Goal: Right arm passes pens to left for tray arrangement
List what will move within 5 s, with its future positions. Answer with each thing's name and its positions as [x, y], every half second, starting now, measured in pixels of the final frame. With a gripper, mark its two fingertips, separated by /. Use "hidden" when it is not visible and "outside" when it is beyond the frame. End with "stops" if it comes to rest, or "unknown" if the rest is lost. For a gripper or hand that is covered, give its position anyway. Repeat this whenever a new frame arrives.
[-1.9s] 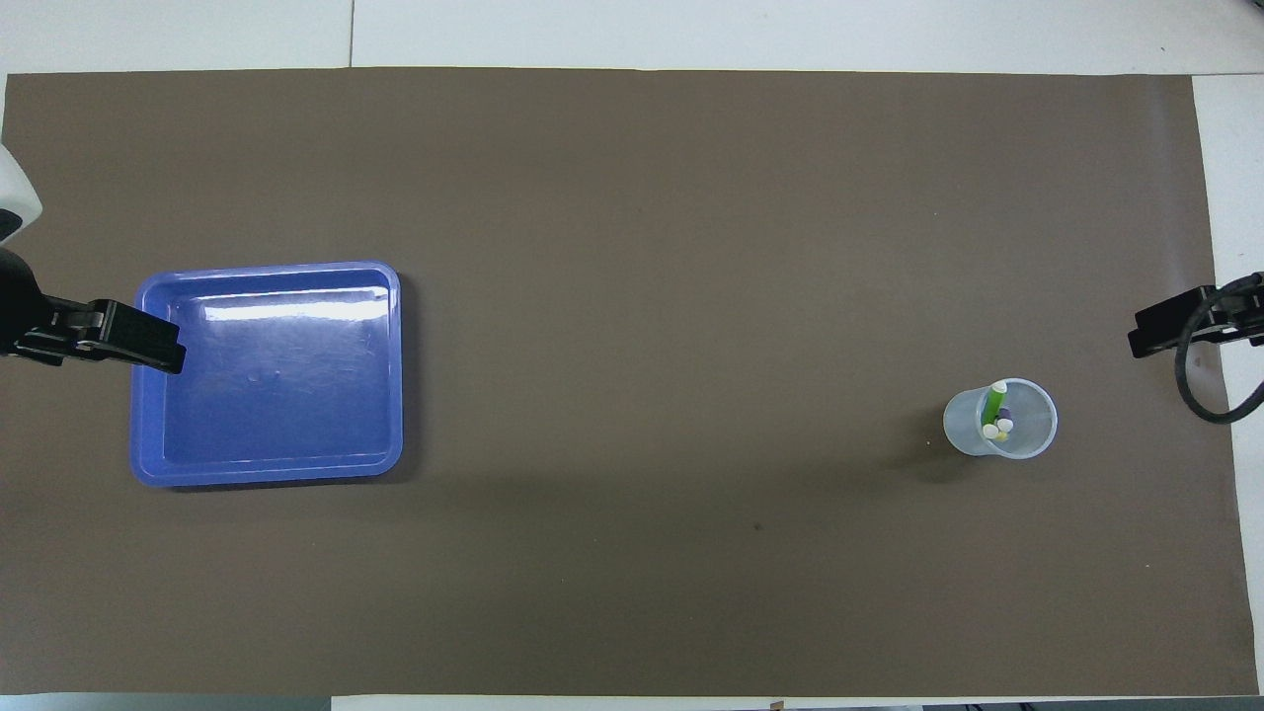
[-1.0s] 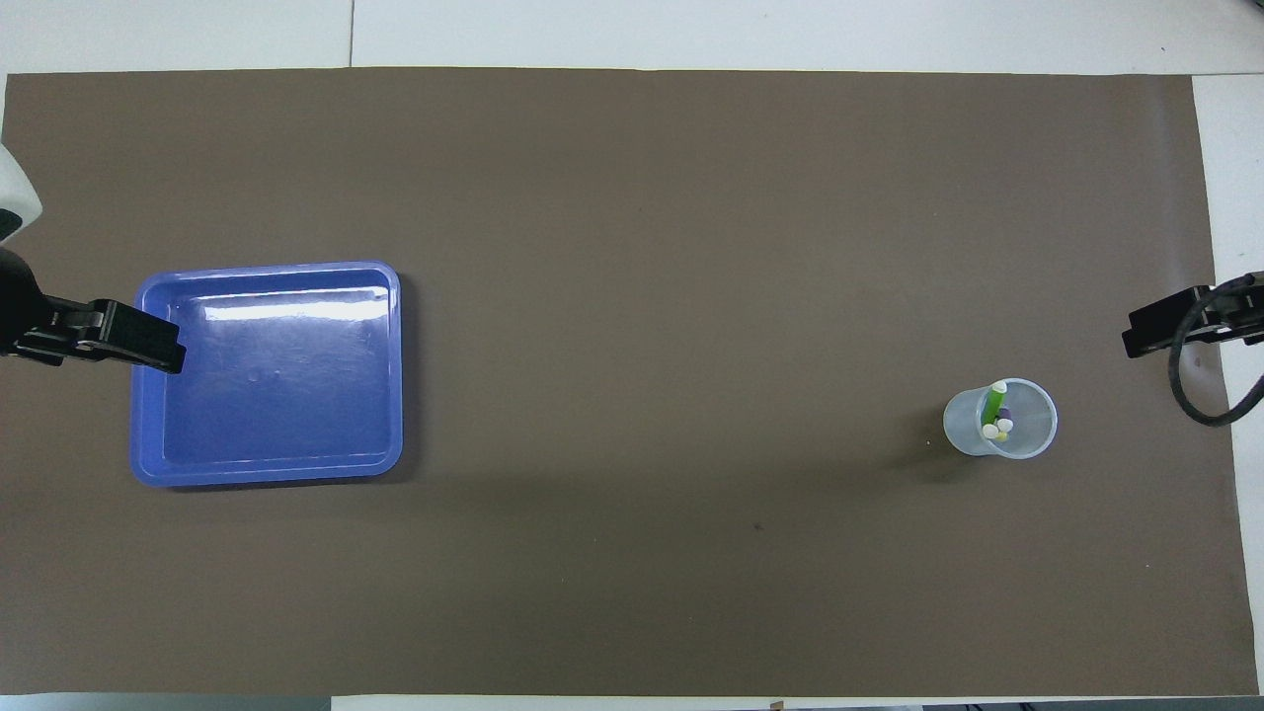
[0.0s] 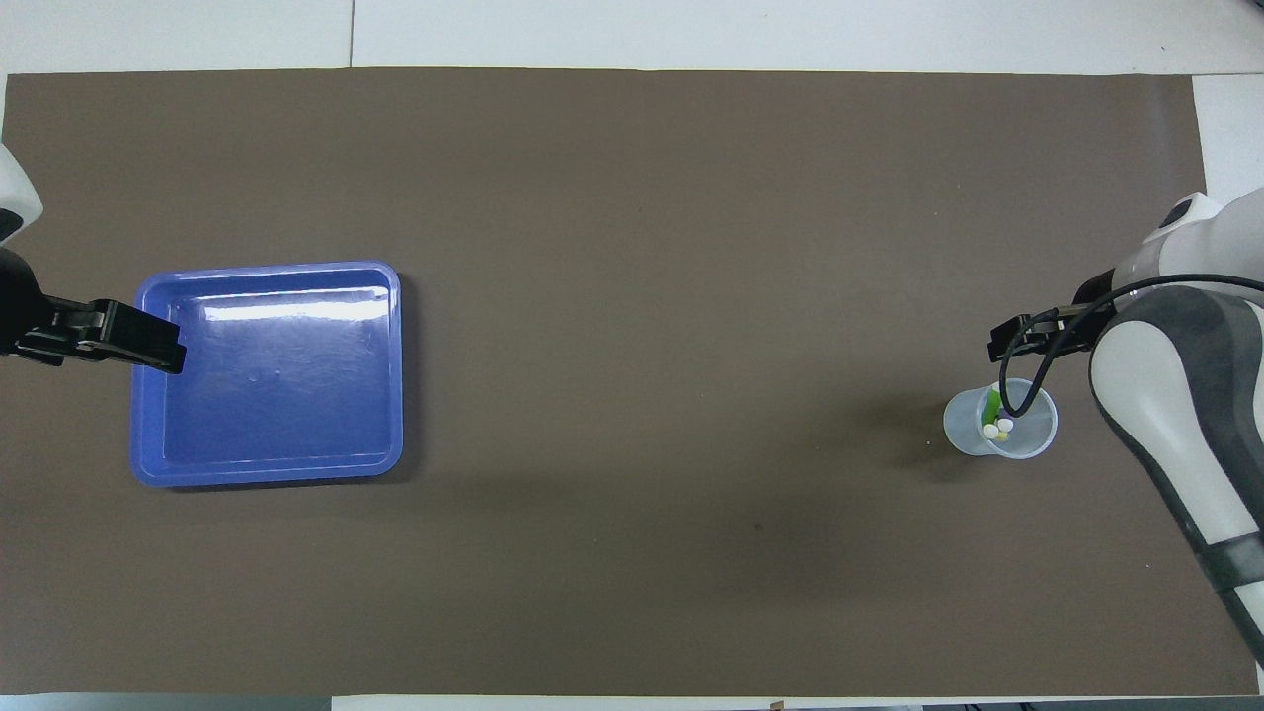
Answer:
green pen: [991, 405] [991, 405] [991, 405] [991, 405] [996, 411] [1004, 382] [827, 354] [659, 326] [579, 320] [552, 326] [549, 328]
yellow pen: [989, 429] [989, 429] [989, 429] [989, 429] [997, 451] [997, 459] hidden hidden hidden hidden hidden
purple pen: [999, 419] [999, 419] [999, 419] [999, 419] [995, 438] [981, 444] hidden hidden hidden hidden hidden
translucent plastic cup: [1001, 419] [1001, 419] [1001, 419] [1001, 419] [984, 434] [980, 438] hidden hidden hidden hidden hidden
robot's left gripper: [169, 357]/[57, 352] [169, 357]/[57, 352] [169, 357]/[57, 352] [169, 357]/[57, 352] [170, 362]/[58, 356] [194, 376]/[85, 378] [302, 348]/[214, 398] [428, 298]/[382, 399] [522, 287]/[525, 395] [526, 269]/[545, 365] [527, 270]/[545, 364]
robot's right gripper: [1041, 351]/[990, 356] [1015, 371]/[976, 378] [1004, 378]/[973, 384] [1000, 386]/[977, 390] [1004, 383]/[989, 386] [996, 314]/[979, 319] [807, 314]/[790, 311] [697, 293]/[683, 283] [617, 301]/[605, 287] [597, 314]/[585, 299] [594, 315]/[584, 300]

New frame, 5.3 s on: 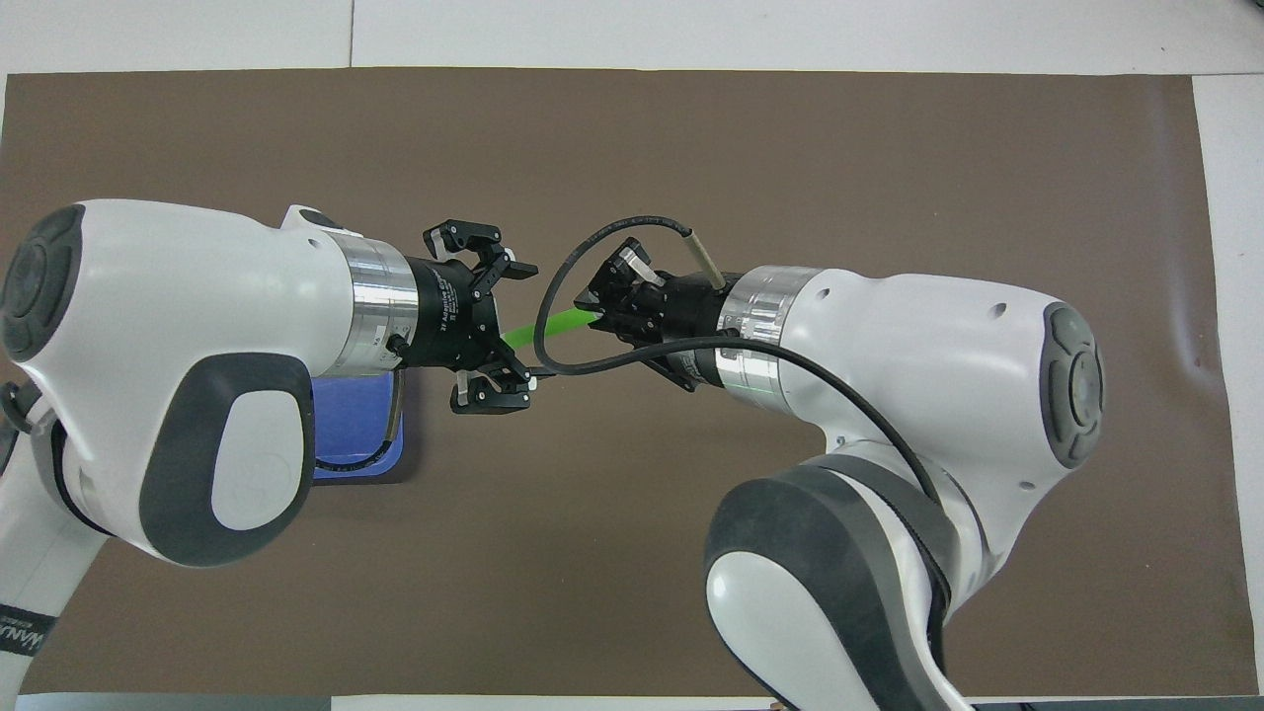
green pen: [549, 328] [551, 328] [551, 328] [552, 328] [550, 326] [502, 313] [412, 311] [352, 347] [326, 361] [326, 364] [322, 373]
robot's left gripper: [527, 279]/[541, 372] [541, 296]/[553, 382] [540, 305]/[549, 365] [540, 319]/[543, 338] [536, 316]/[539, 336] [484, 289]/[486, 309] [390, 305]/[383, 322] [341, 348]/[327, 354] [338, 352]/[324, 353] [343, 355]/[330, 356] [331, 371]/[318, 373]
robot's right gripper: [595, 316]/[584, 301] [596, 317]/[585, 302] [596, 317]/[585, 302] [594, 320]/[584, 305] [602, 328]/[584, 301] [781, 402]/[699, 362] [1029, 386]/[941, 393] [1096, 416]/[1026, 442] [1071, 428]/[1014, 454] [1047, 427]/[995, 454] [1049, 434]/[1002, 459]

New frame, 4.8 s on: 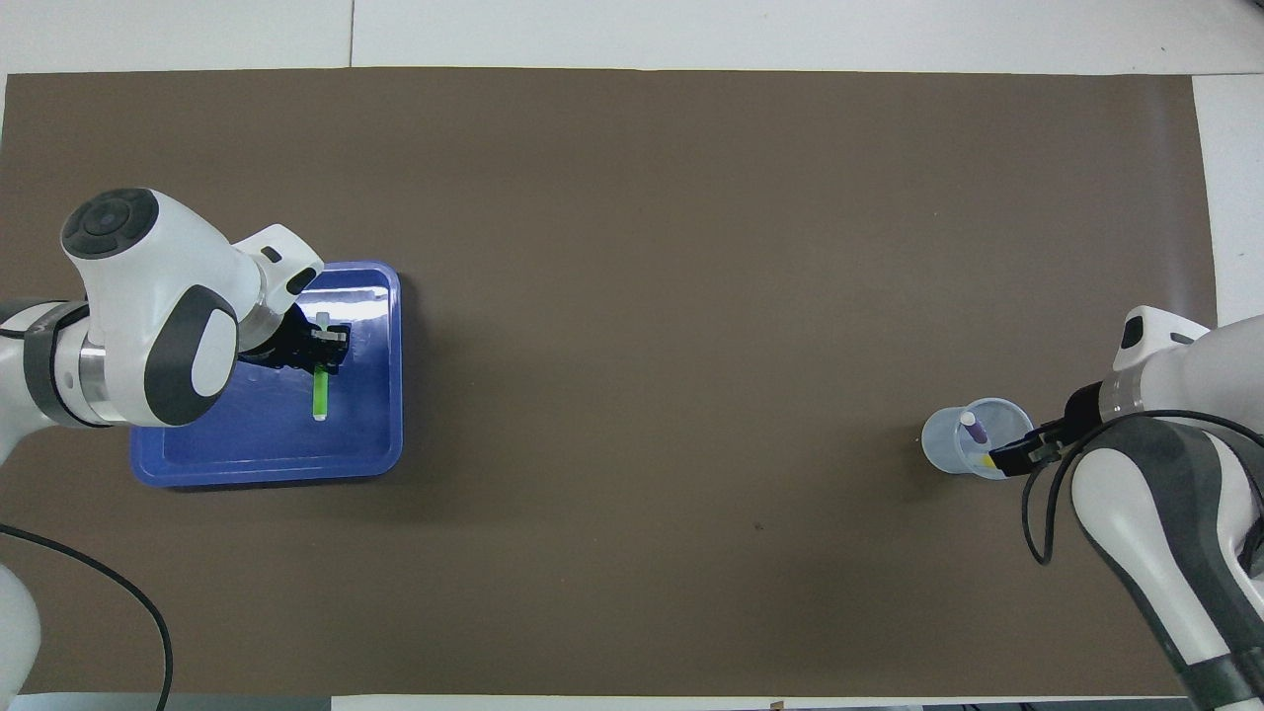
yellow pen: [995, 460] [995, 460] [995, 460] [995, 460] [995, 460] [1000, 459] [1037, 431] [974, 386] [798, 359] [716, 338] [643, 360]
robot's left gripper: [331, 364]/[318, 365] [338, 373]/[324, 375] [344, 373]/[319, 377] [359, 362]/[291, 373] [355, 347]/[286, 359] [346, 321]/[273, 339] [359, 284]/[287, 323] [403, 261]/[339, 330] [474, 267]/[432, 363] [522, 269]/[501, 379] [560, 267]/[559, 375]
robot's right gripper: [1046, 432]/[997, 457] [1047, 437]/[1005, 459] [1047, 443]/[1006, 463] [1046, 447]/[1010, 464] [1040, 452]/[1012, 466] [1031, 457]/[1019, 463] [1060, 432]/[1047, 439] [1039, 380]/[1025, 385] [825, 369]/[809, 367] [741, 354]/[727, 347] [668, 379]/[653, 371]

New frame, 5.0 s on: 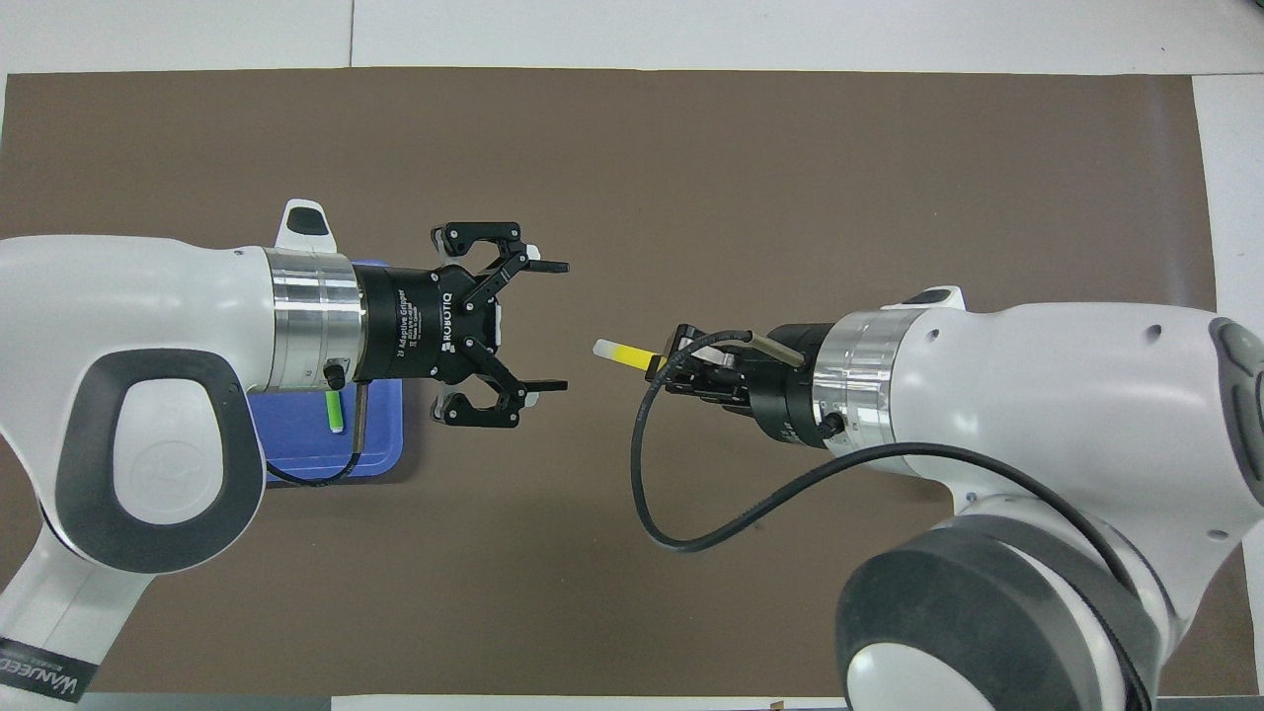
yellow pen: [644, 359] [636, 370] [638, 373] [638, 373] [638, 373] [636, 371] [620, 357] [539, 339] [437, 347] [314, 369] [254, 370]
robot's left gripper: [558, 267]/[556, 375] [609, 301]/[607, 405] [625, 306]/[625, 408] [641, 325]/[641, 402] [646, 354]/[646, 373] [645, 353]/[645, 373] [625, 336]/[625, 355] [550, 313]/[549, 331] [445, 322]/[439, 337] [289, 356]/[276, 363] [263, 361]/[249, 363]
robot's right gripper: [668, 378]/[653, 371] [661, 389]/[646, 382] [663, 391]/[648, 384] [663, 393]/[649, 386] [666, 388]/[651, 381] [667, 389]/[649, 381] [745, 420]/[662, 395] [923, 389]/[840, 414] [971, 396]/[916, 431] [980, 400]/[936, 431] [988, 403]/[956, 430]

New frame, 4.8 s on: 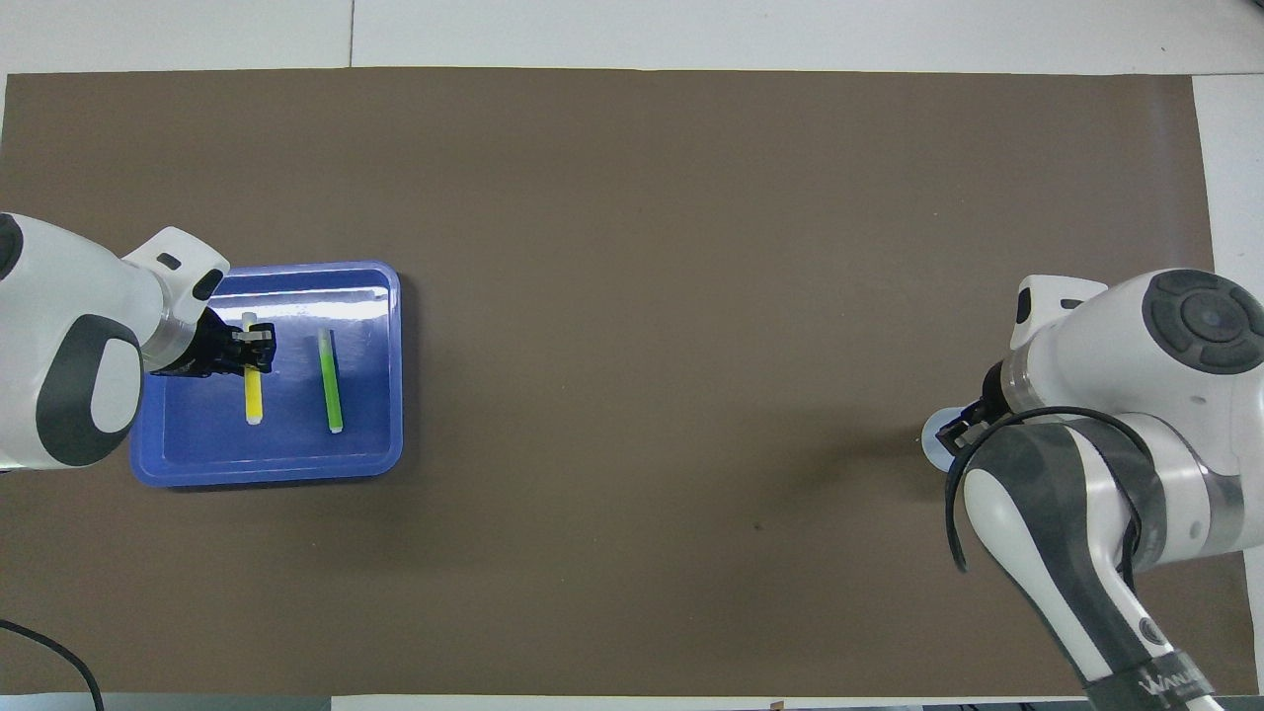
purple pen: hidden hidden hidden hidden hidden [818, 377] [737, 377] [638, 375] [606, 373] stops
robot's left gripper: [263, 357]/[249, 360] [264, 364]/[251, 366] [270, 362]/[257, 365] [287, 359]/[236, 368] [293, 355]/[222, 368] [306, 319]/[232, 348] [418, 275]/[366, 355] [491, 259]/[487, 359] [553, 289]/[570, 384] [597, 330]/[616, 427] [587, 332]/[610, 422]
robot's right gripper: [991, 401]/[957, 430] [985, 406]/[958, 429] [980, 411]/[958, 430] [975, 415]/[963, 425] [1003, 392]/[991, 402] [930, 351]/[913, 357] [775, 355]/[759, 351] [657, 363]/[644, 351] [647, 368]/[636, 354] stops

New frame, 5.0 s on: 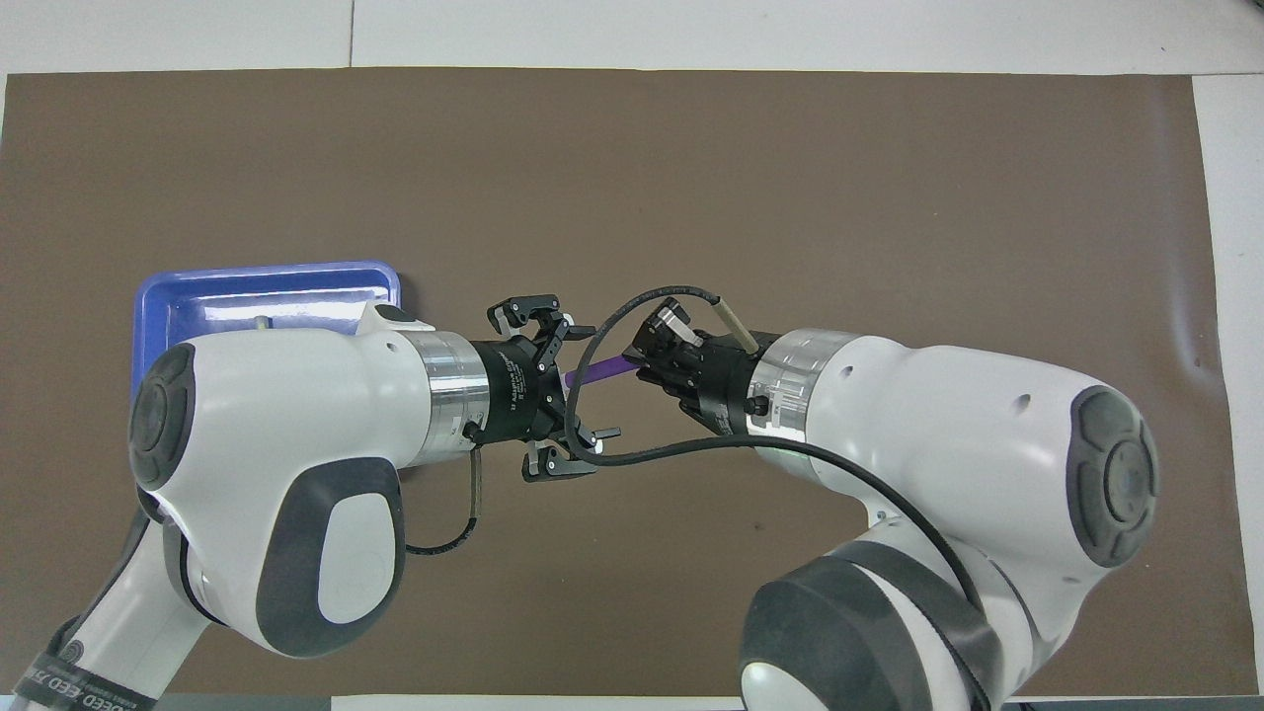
purple pen: [600, 371] [600, 371] [600, 371] [599, 364] [551, 348] [412, 363] [317, 383] [226, 374] [209, 381] [218, 383] [219, 383]
robot's left gripper: [588, 333]/[610, 420] [598, 352]/[609, 393] [592, 350]/[600, 378] [594, 355]/[599, 372] [563, 330]/[568, 348] [426, 338]/[422, 354] [281, 365]/[269, 373] [217, 360]/[203, 362] [217, 371]/[204, 373] [235, 369]/[183, 377] [232, 353]/[159, 363]
robot's right gripper: [643, 366]/[633, 352] [643, 366]/[633, 352] [643, 365]/[633, 351] [643, 361]/[633, 346] [687, 391]/[635, 335] [880, 351]/[803, 319] [1049, 343]/[951, 338] [1119, 340]/[1018, 337] [1234, 335]/[1129, 335] [1251, 343]/[1145, 341] [1252, 343]/[1146, 341]

